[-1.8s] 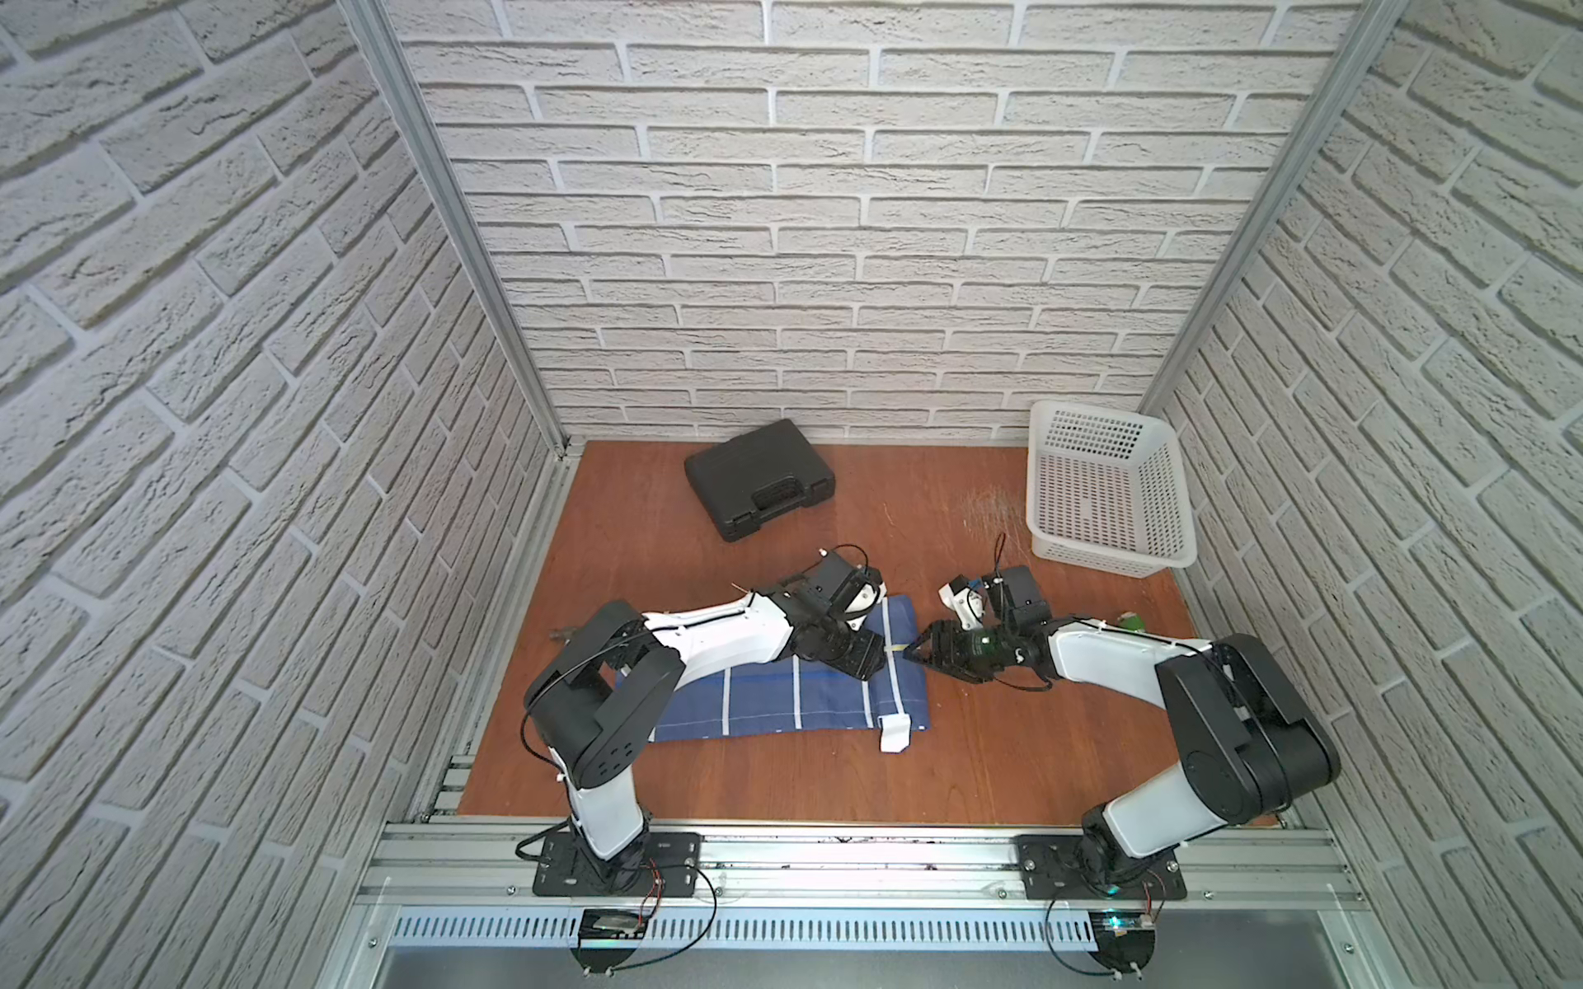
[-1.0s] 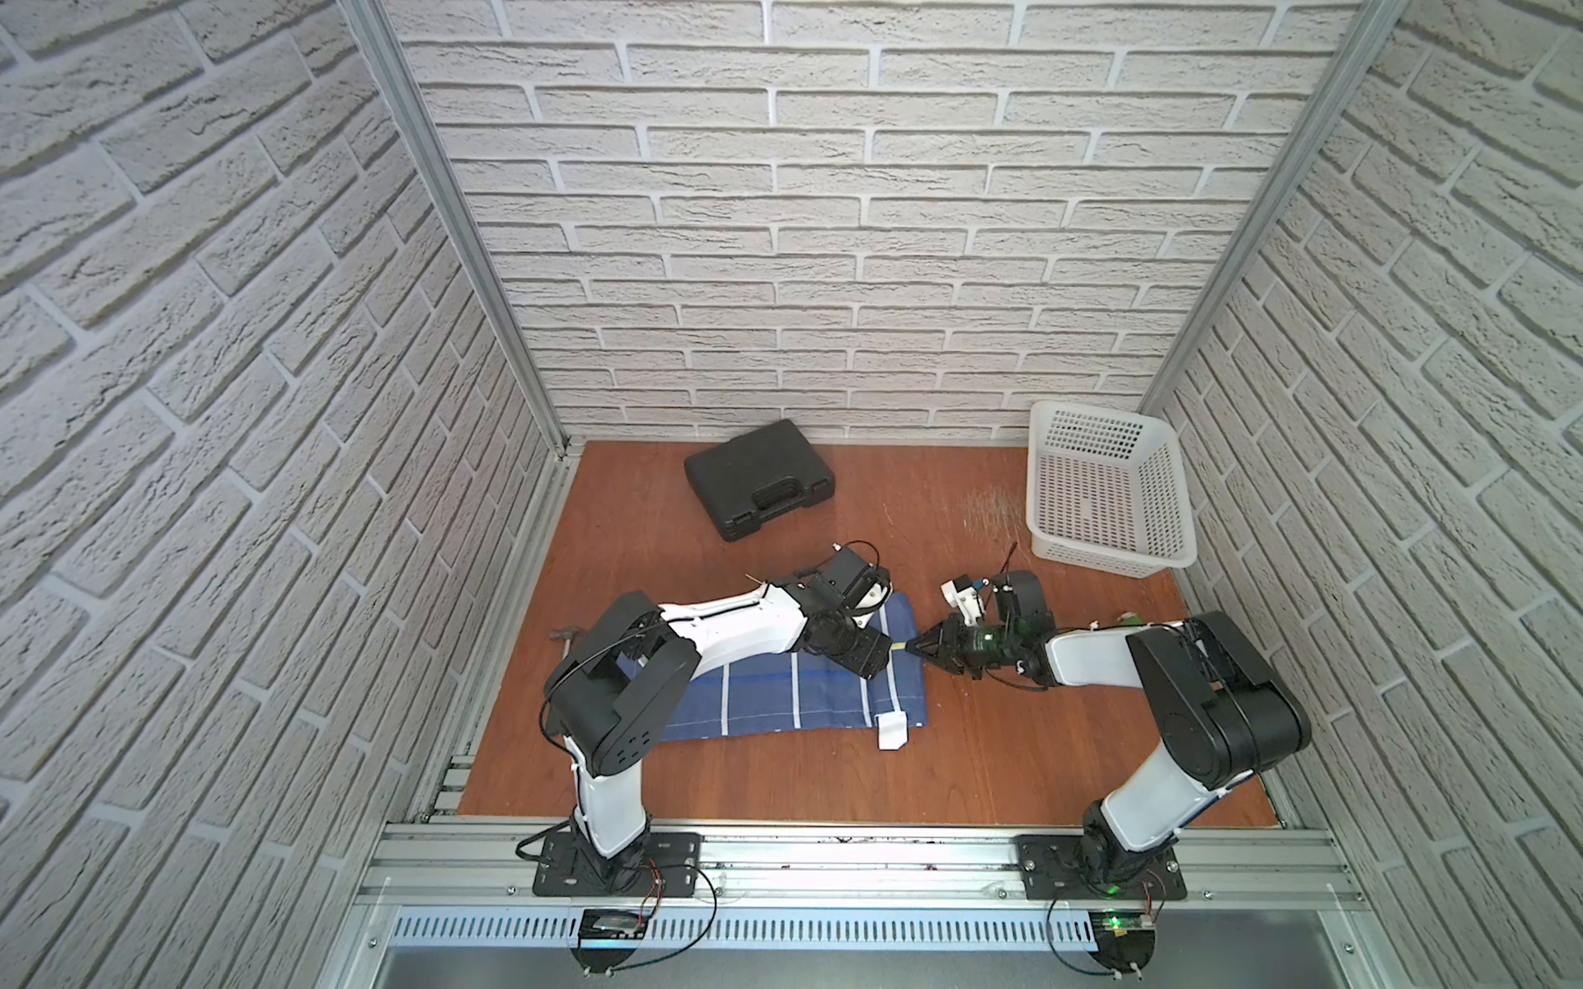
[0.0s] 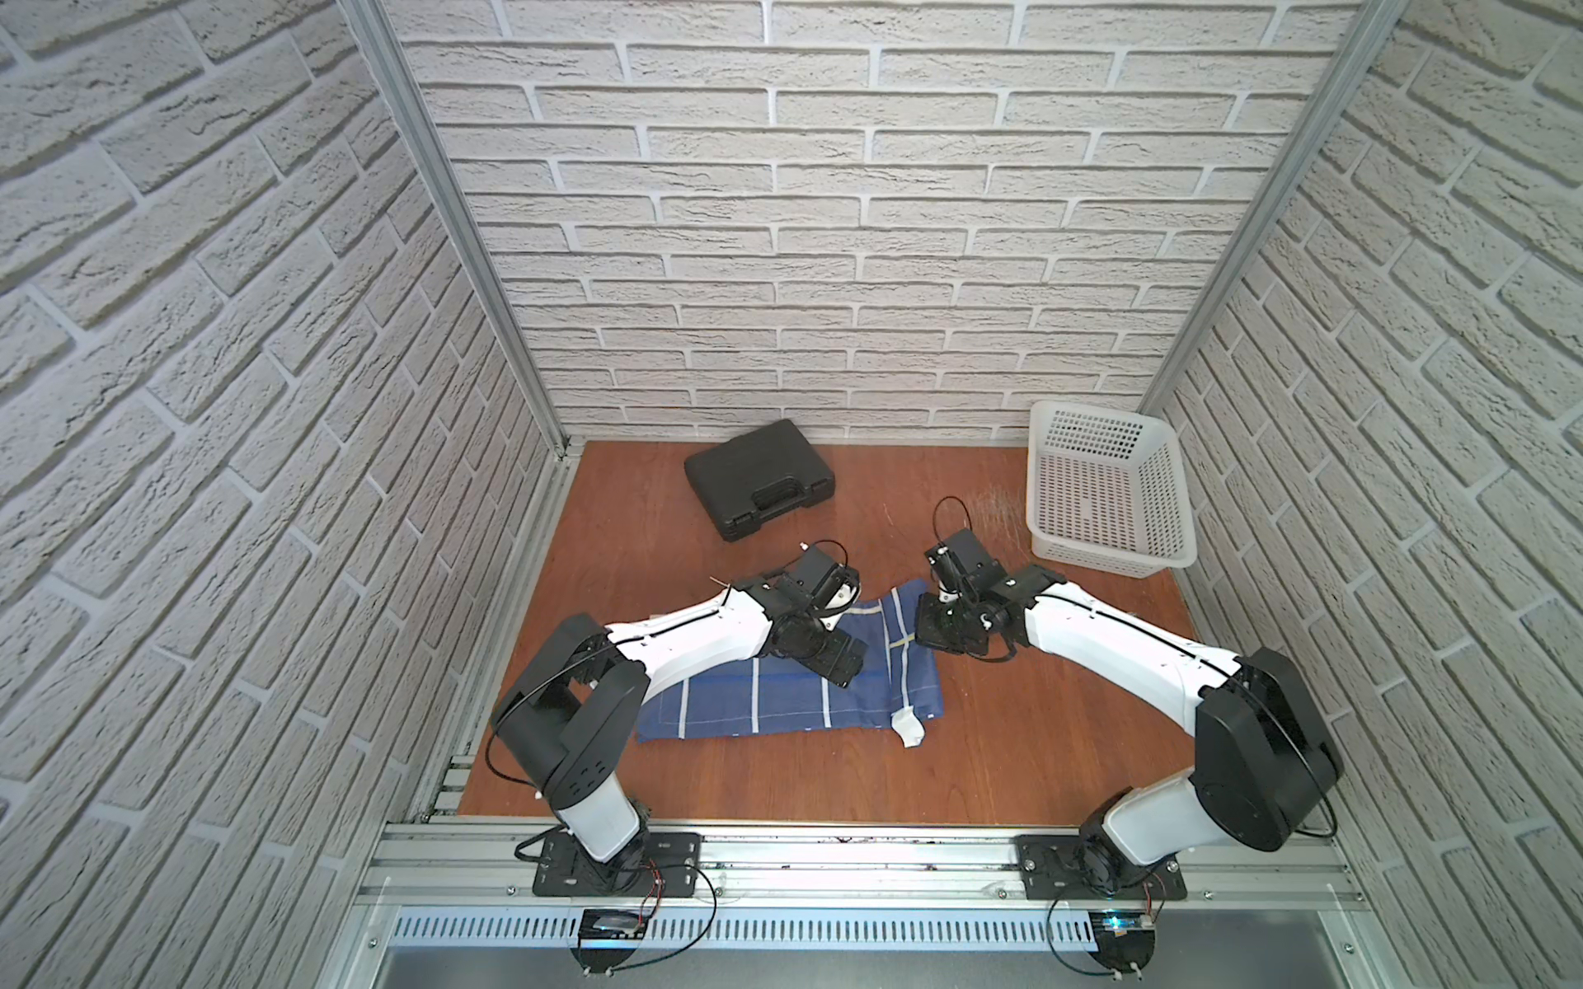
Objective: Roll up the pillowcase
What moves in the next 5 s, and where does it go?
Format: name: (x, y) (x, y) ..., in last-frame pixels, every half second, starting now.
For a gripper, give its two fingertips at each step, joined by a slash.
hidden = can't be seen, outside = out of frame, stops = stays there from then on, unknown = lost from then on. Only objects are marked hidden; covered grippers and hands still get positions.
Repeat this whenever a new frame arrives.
blue striped pillowcase: (791, 670) (779, 673) (769, 673) (756, 676) stops
robot's left gripper: (808, 642)/(857, 669) (769, 654)/(820, 676) (757, 658)/(809, 677) (755, 667)/(808, 681) (774, 675)/(823, 689) (803, 685)/(845, 701) (811, 702)/(845, 720) (812, 693)/(854, 713) (799, 663)/(833, 673) (802, 683)/(831, 694) (804, 681)/(837, 694)
robot's right gripper: (920, 636)/(925, 637) (892, 637)/(904, 638) (848, 646)/(856, 646) (817, 657)/(824, 657) (805, 630)/(819, 633) (836, 607)/(840, 608) (822, 618)/(824, 619) (838, 579)/(853, 583) (867, 646)/(890, 653) (848, 647)/(866, 657) (861, 652)/(862, 653)

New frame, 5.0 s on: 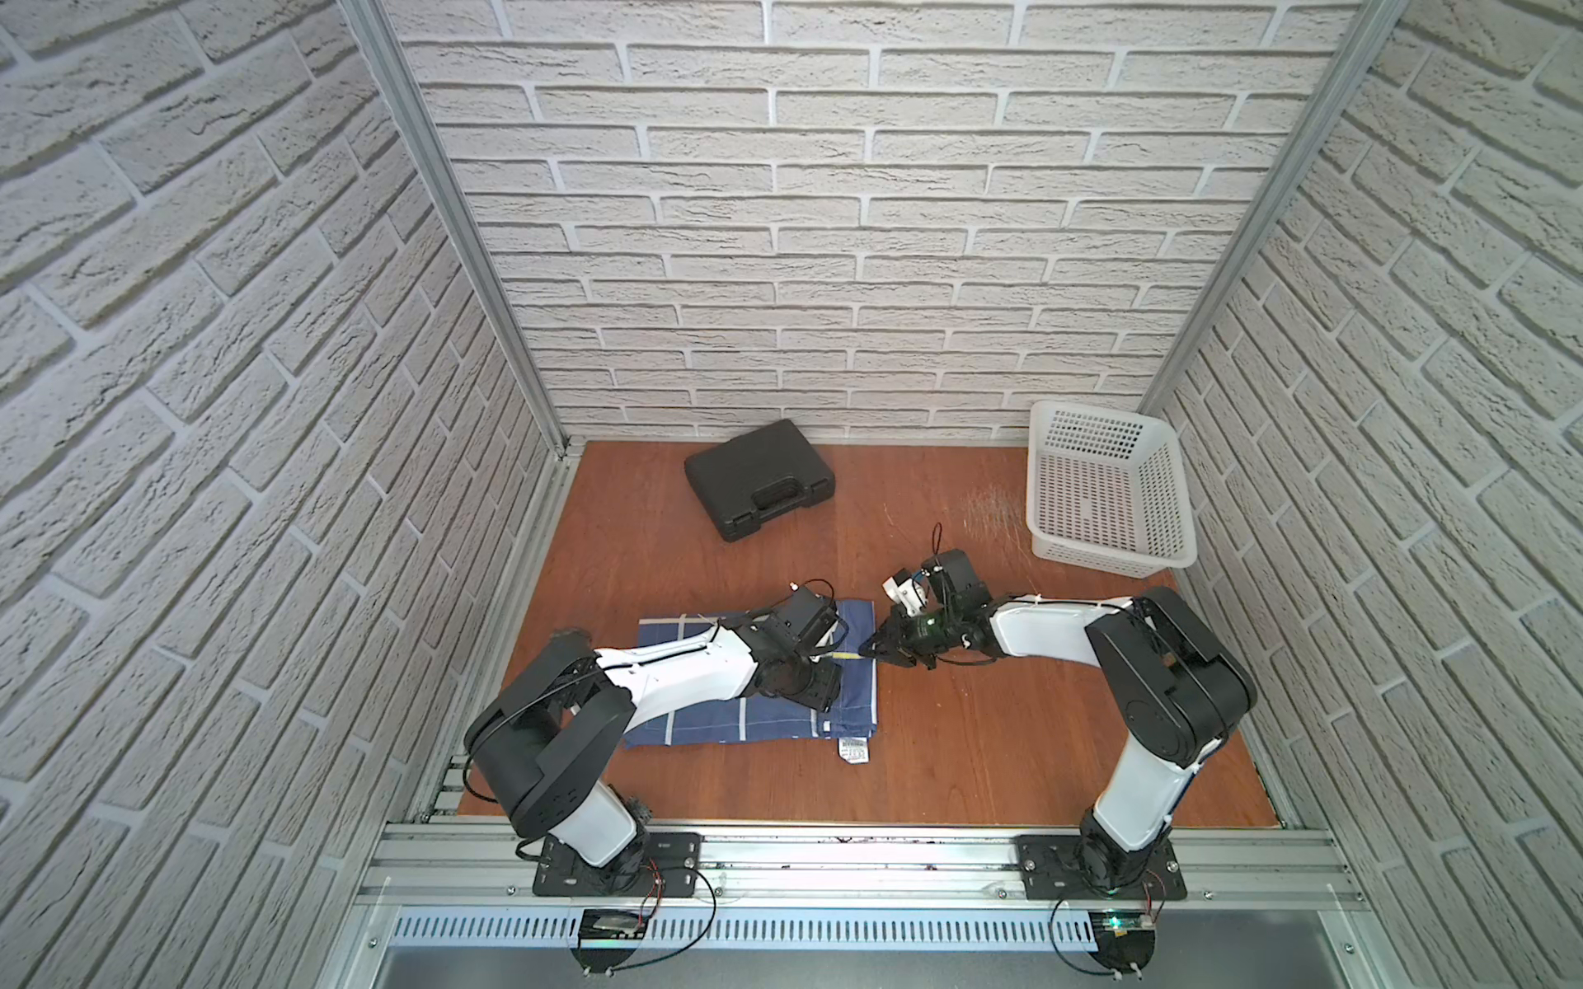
blue striped pillowcase: (754, 675) (839, 675) (836, 677) (822, 681) (816, 687) stops
robot's left gripper: (804, 681)/(837, 694) (796, 660)/(834, 671) (792, 668)/(830, 679) (782, 676)/(820, 687) (779, 678)/(816, 689) (780, 673)/(816, 685) (780, 673)/(816, 685) (774, 676)/(811, 688) (771, 667)/(810, 677) (801, 685)/(840, 699) (788, 692)/(828, 703)
robot's right gripper: (861, 652)/(862, 653) (935, 646)/(939, 646) (919, 647)/(935, 646) (886, 657)/(893, 656) (874, 671)/(877, 670) (886, 679)/(887, 679) (853, 687)/(857, 686) (830, 702)/(836, 701) (813, 695)/(824, 695) (830, 670)/(840, 671) (832, 622)/(850, 620)

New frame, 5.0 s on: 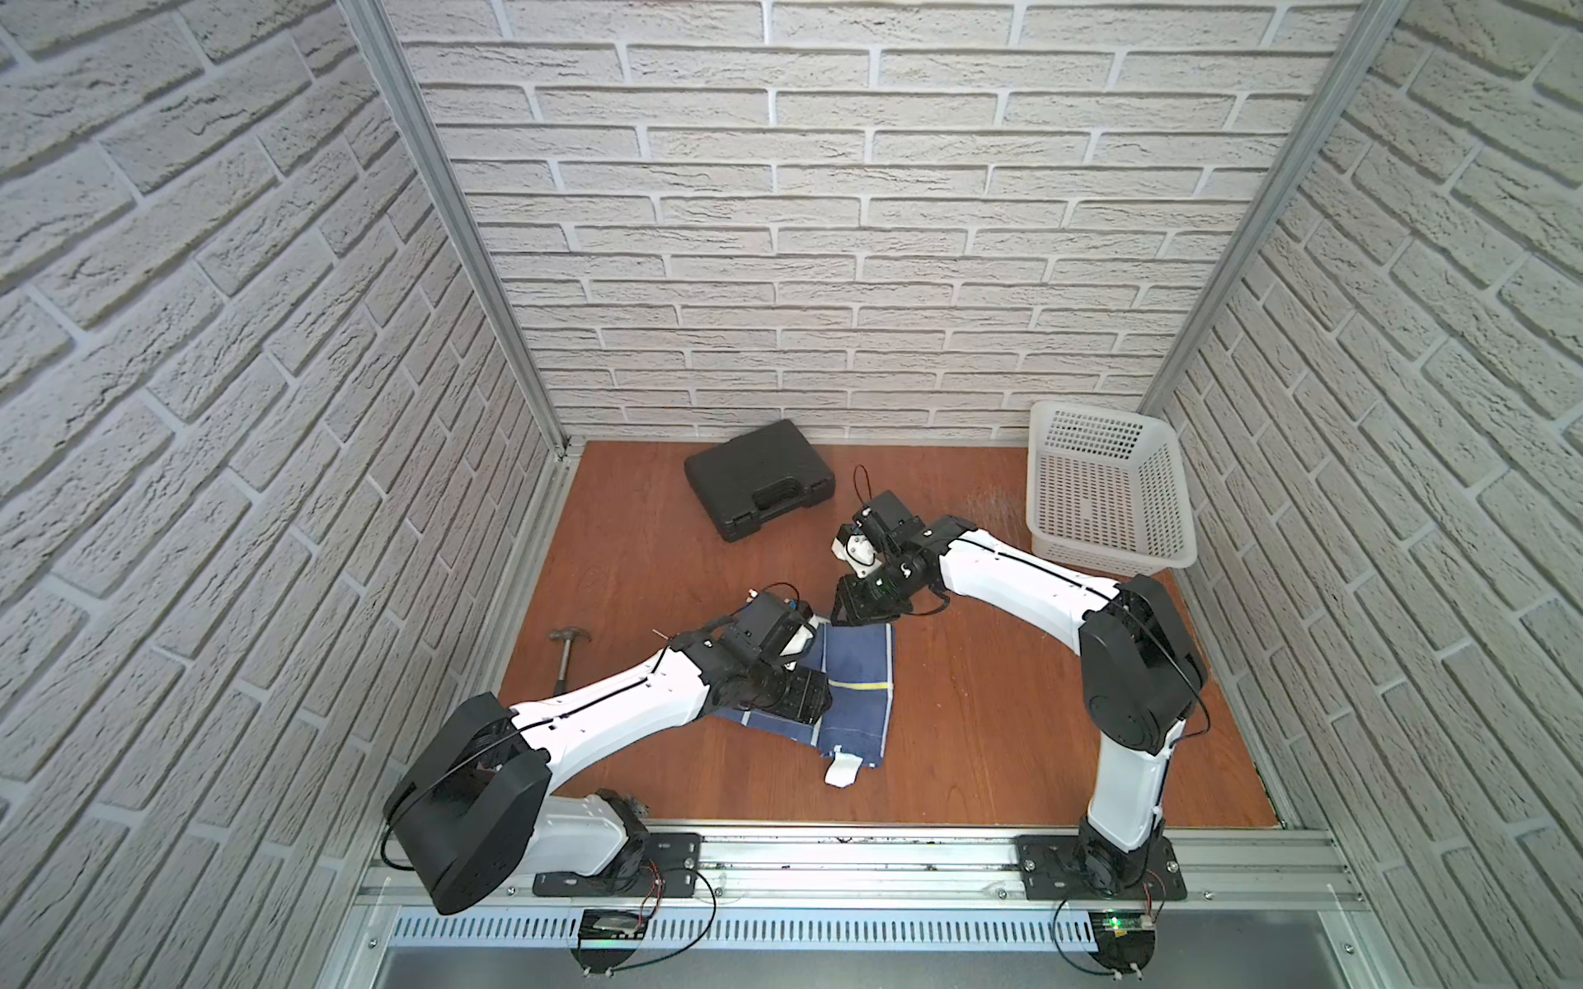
blue striped pillowcase: (806, 685) (806, 685) (806, 685) (809, 685) (809, 685) (811, 685) (814, 680) (820, 677) (833, 670) (851, 663) (864, 661)
robot's left gripper: (788, 692)/(828, 703) (767, 671)/(805, 677) (765, 672)/(802, 678) (765, 672)/(802, 678) (768, 667)/(806, 673) (828, 678)/(864, 695) (833, 707)/(866, 726) (830, 711)/(862, 730) (826, 712)/(857, 732) (852, 707)/(884, 726) (881, 704)/(915, 720)
robot's right gripper: (832, 622)/(850, 620) (820, 623)/(836, 613) (832, 628)/(836, 625) (855, 629)/(857, 628) (847, 628)/(854, 625) (865, 609)/(883, 603) (856, 632)/(865, 632) (861, 638)/(868, 638) (870, 629)/(883, 628) (918, 669)/(944, 675) (922, 673)/(937, 688)

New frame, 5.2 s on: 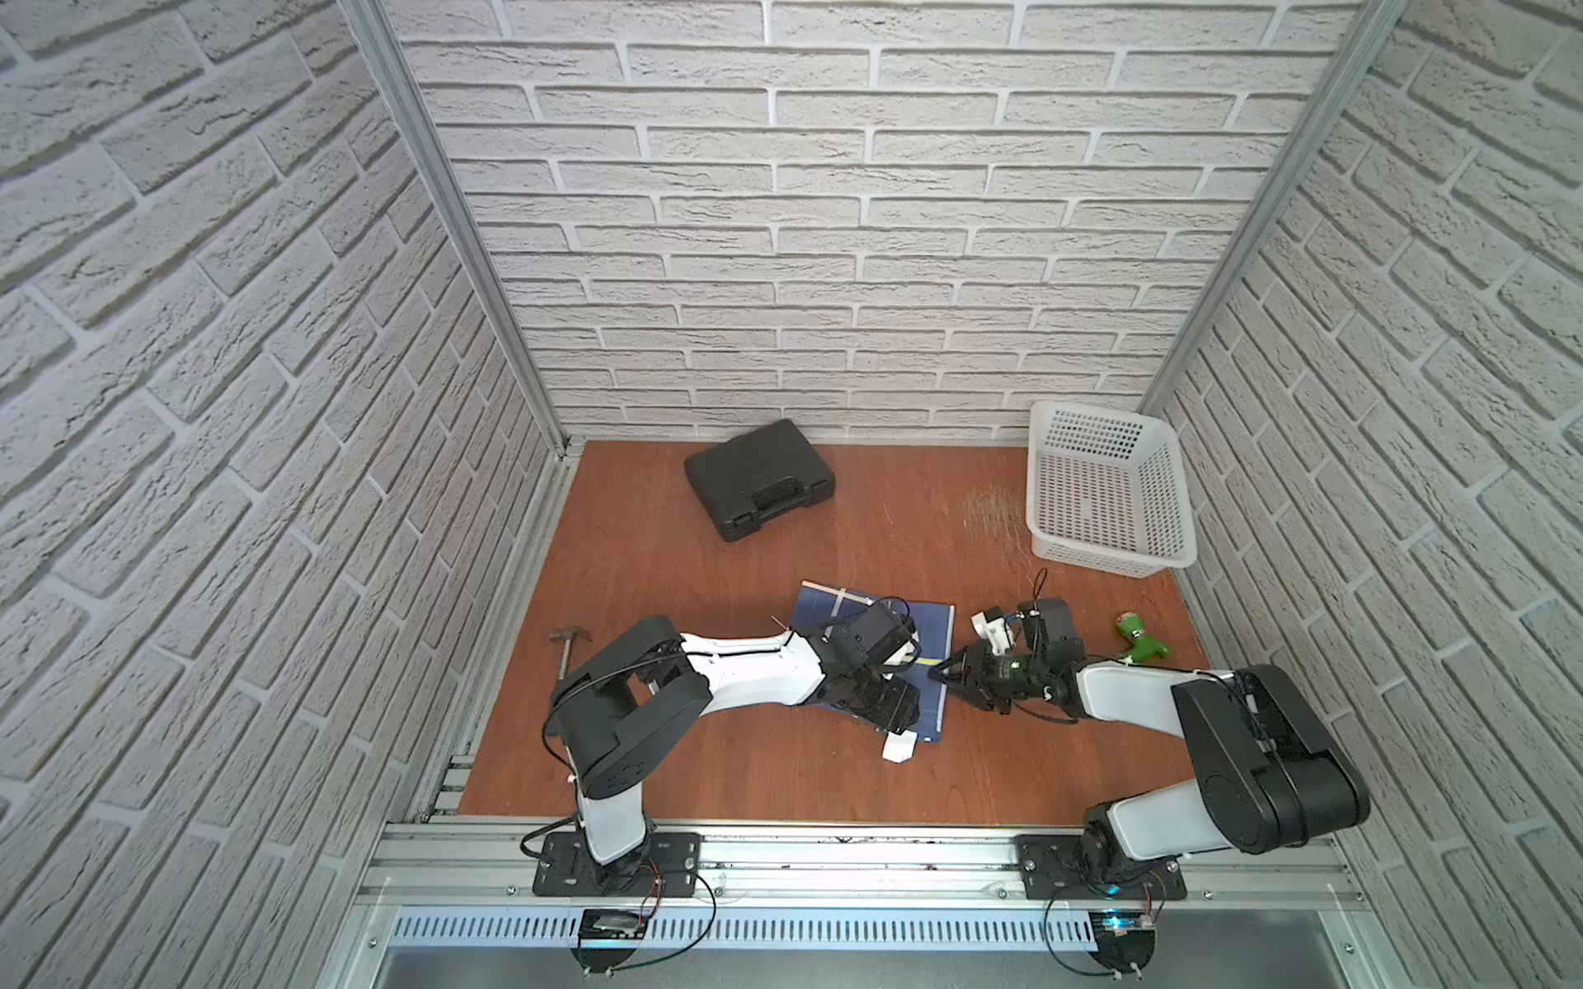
blue striped pillowcase: (868, 660) (890, 648) (921, 659) (906, 655) (897, 652) (895, 650) (886, 648) stops
robot's left gripper: (881, 703)/(916, 720) (870, 684)/(912, 701) (837, 641)/(877, 654) (842, 657)/(878, 669) (841, 664)/(876, 675) (846, 671)/(881, 682) (835, 682)/(872, 693) (845, 660)/(881, 672) (828, 638)/(863, 649) (826, 600)/(854, 611) (826, 608)/(854, 624)
robot's right gripper: (929, 675)/(938, 685) (958, 658)/(959, 659) (987, 665)/(992, 667) (955, 652)/(964, 656) (929, 641)/(937, 645) (917, 637)/(928, 644) (884, 631)/(894, 637) (872, 593)/(885, 600) (873, 583)/(892, 576) stops

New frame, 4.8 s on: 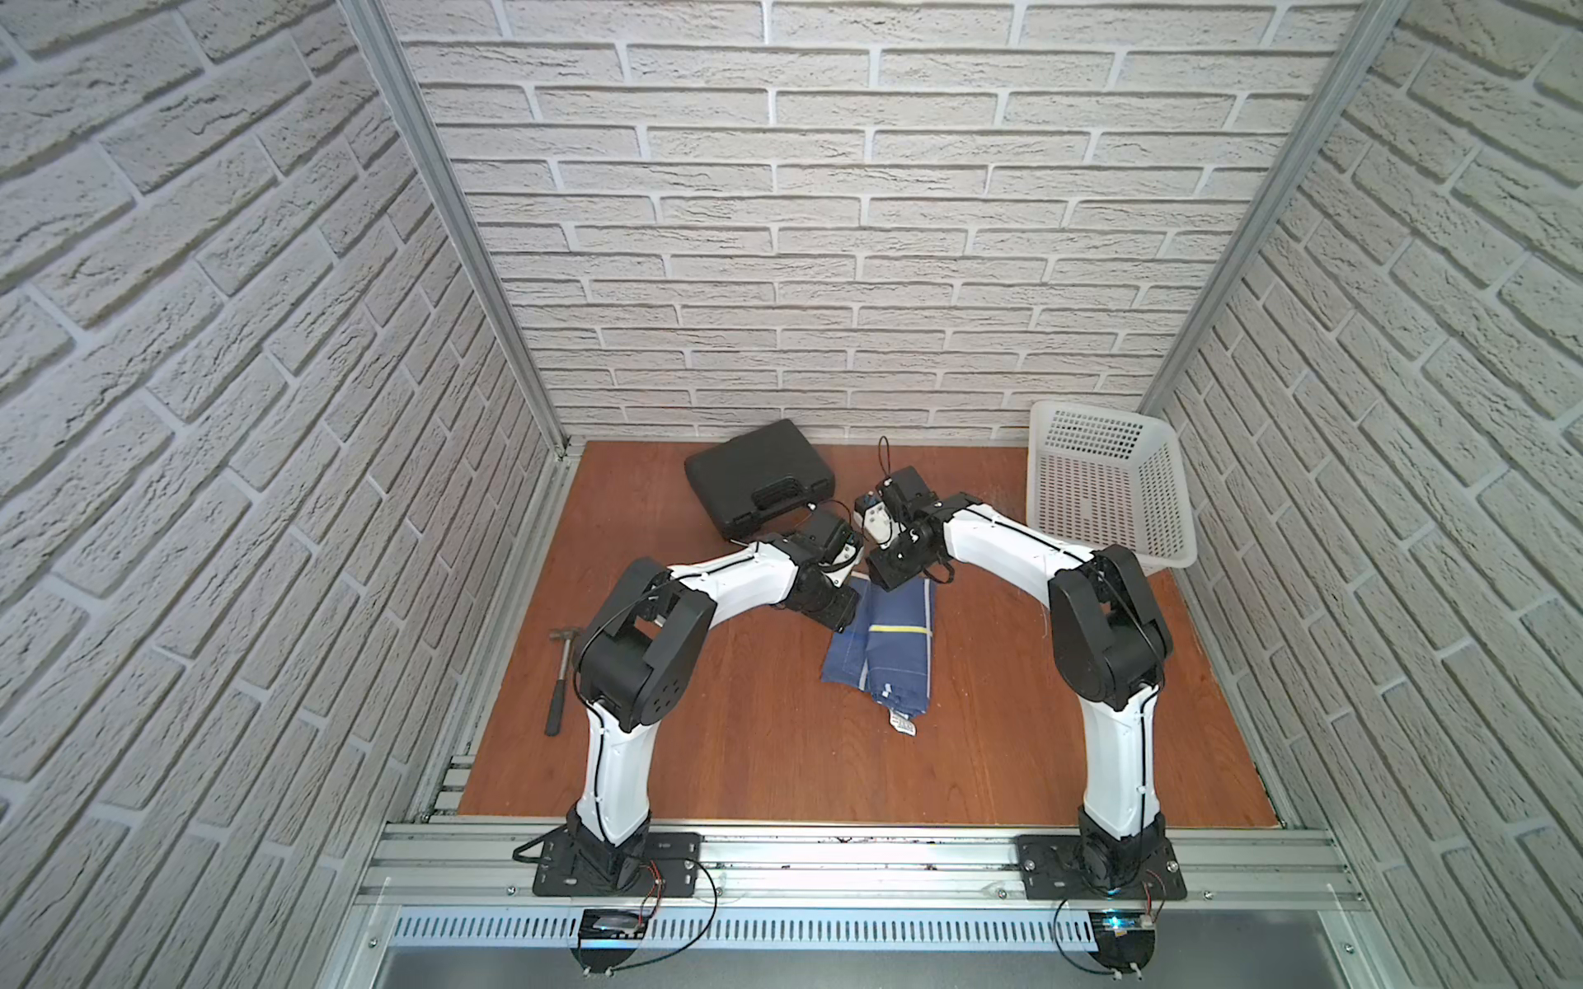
robot's left gripper: (824, 606)/(852, 620) (823, 608)/(851, 624) (823, 609)/(849, 625) (824, 609)/(849, 625) (824, 610)/(848, 625) (825, 611)/(848, 625) (826, 611)/(850, 626) (833, 620)/(861, 635) (842, 616)/(875, 632) (866, 646)/(887, 661) (856, 641)/(870, 651)
robot's right gripper: (874, 578)/(894, 566) (880, 585)/(896, 577) (891, 587)/(894, 585) (898, 584)/(909, 580) (902, 593)/(907, 591) (921, 590)/(923, 590) (929, 594)/(930, 593) (920, 582)/(922, 582) (915, 579)/(925, 579) (938, 571)/(960, 571) (932, 636)/(954, 649)

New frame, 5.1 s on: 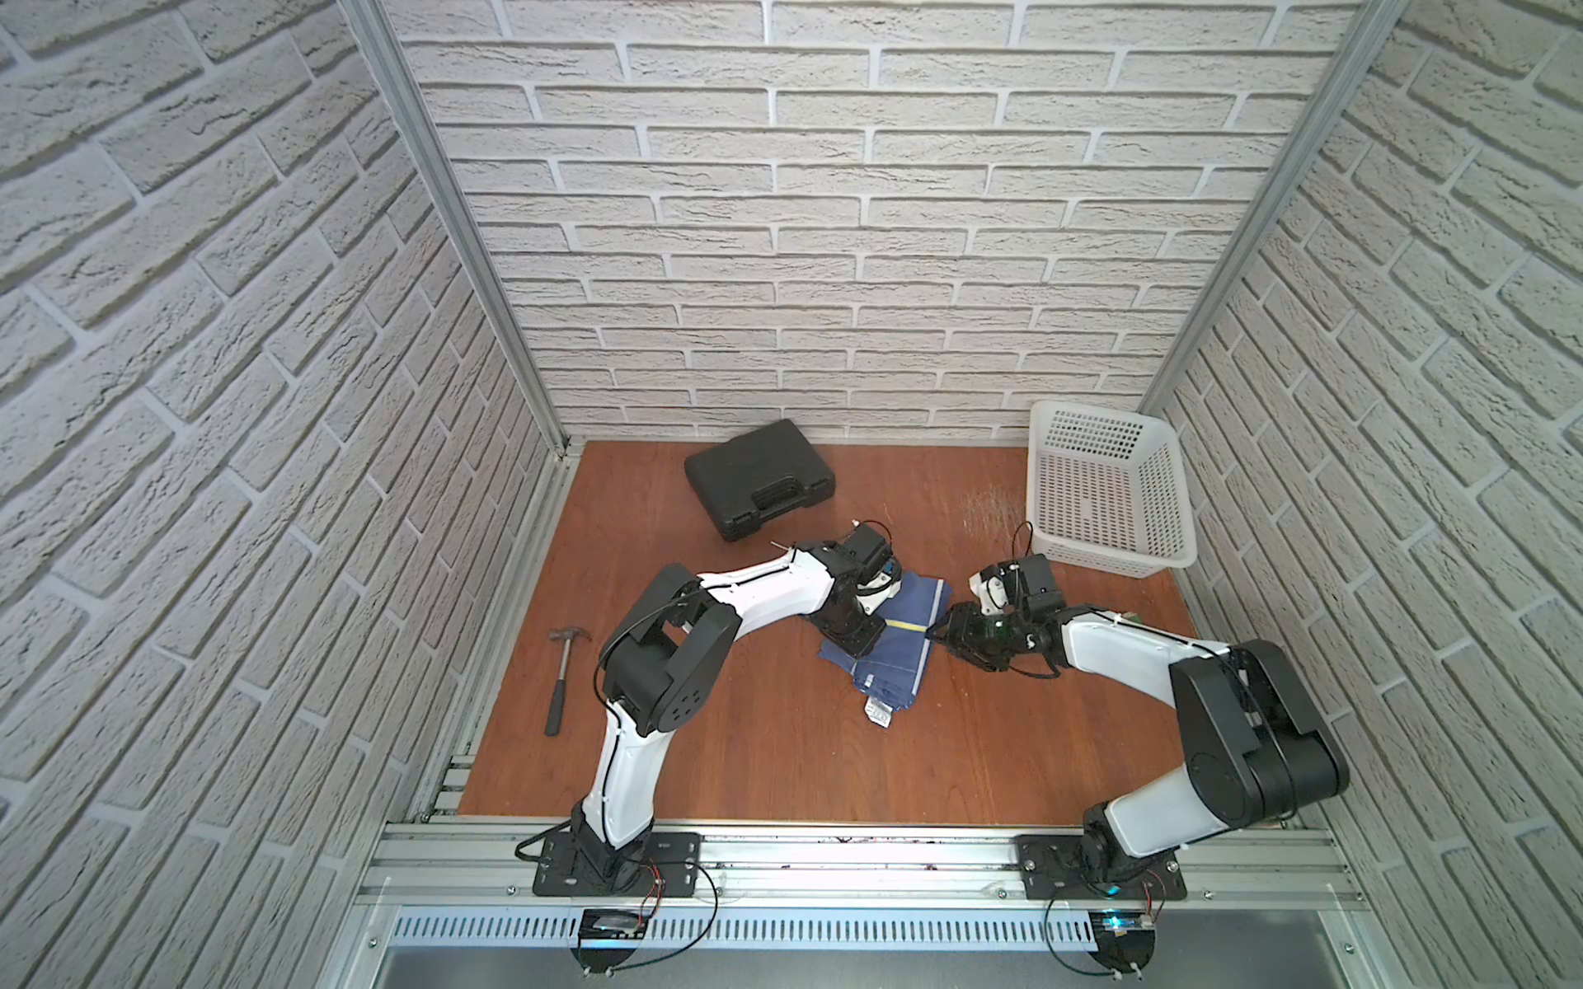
blue striped pillowcase: (890, 638) (901, 643) (926, 654) (936, 661) (927, 653) (922, 640) (919, 630) (927, 630) (936, 622) (942, 614) (949, 615)
robot's left gripper: (856, 642)/(869, 652) (855, 640)/(871, 651) (868, 627)/(892, 638) (876, 634)/(898, 644) (881, 645)/(897, 652) (883, 645)/(899, 651) (853, 620)/(878, 627) (879, 619)/(900, 628) (879, 615)/(894, 623) stops
robot's right gripper: (926, 635)/(947, 650) (917, 633)/(924, 639) (968, 647)/(974, 650) (973, 646)/(980, 651) (956, 625)/(961, 631) (930, 597)/(939, 608) (920, 588)/(926, 597) (934, 592)/(942, 602) (944, 582)/(958, 596) (970, 579)/(984, 587) (990, 616)/(1002, 623)

